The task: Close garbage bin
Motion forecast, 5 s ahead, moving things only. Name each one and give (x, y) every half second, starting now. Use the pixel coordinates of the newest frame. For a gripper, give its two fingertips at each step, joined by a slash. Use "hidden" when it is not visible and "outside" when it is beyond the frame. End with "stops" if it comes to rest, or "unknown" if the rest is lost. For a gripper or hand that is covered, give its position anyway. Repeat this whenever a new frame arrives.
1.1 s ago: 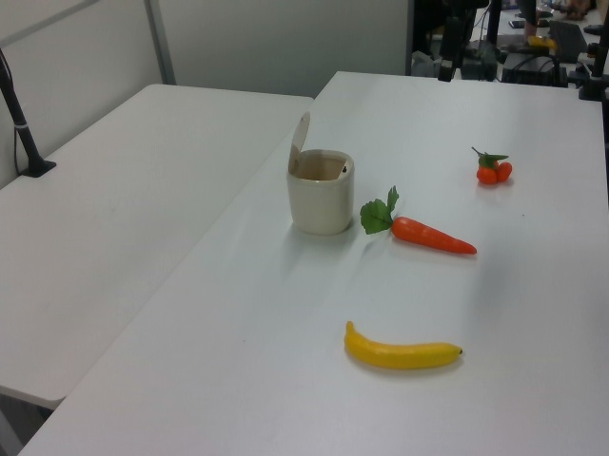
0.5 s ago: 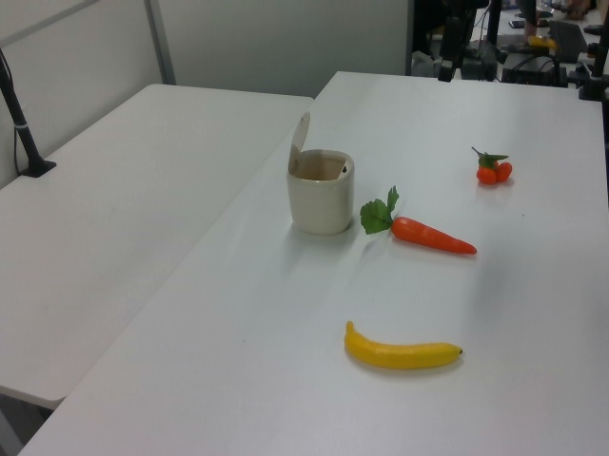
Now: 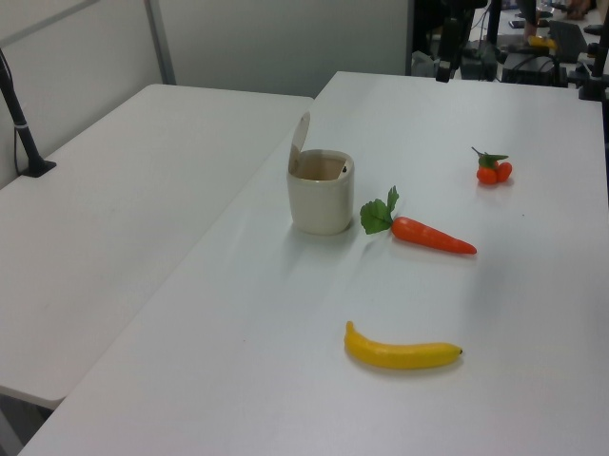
cream garbage bin lid: (300, 142) (300, 142) (300, 142) (300, 142) (300, 142) (300, 142) (300, 142) (300, 142) (302, 143) (309, 149) (315, 157)
gripper: (452, 69)/(442, 81) (445, 82)/(444, 84) (435, 85)/(434, 85) (407, 86)/(407, 86) (362, 73)/(362, 73) (320, 86)/(320, 86) (296, 95)/(296, 96) (289, 109)/(289, 109) (296, 123)/(296, 123) (314, 137)/(313, 137) (324, 146)/(324, 146)

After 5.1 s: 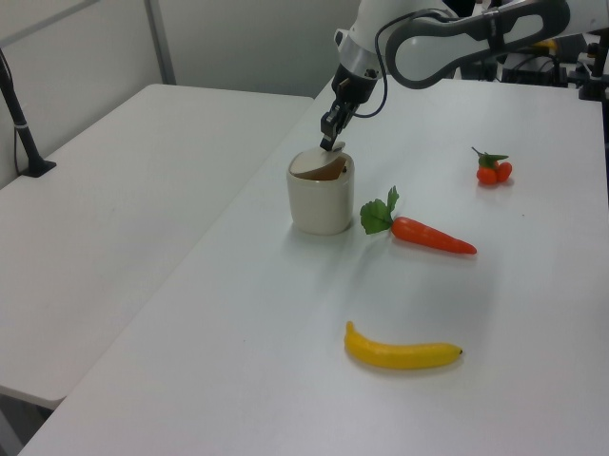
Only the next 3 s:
gripper: (325, 148)/(325, 148) (331, 156)/(331, 157) (335, 167)/(335, 167) (336, 169)/(335, 169) (336, 163)/(336, 163) (365, 128)/(364, 130) (423, 77)/(412, 87)

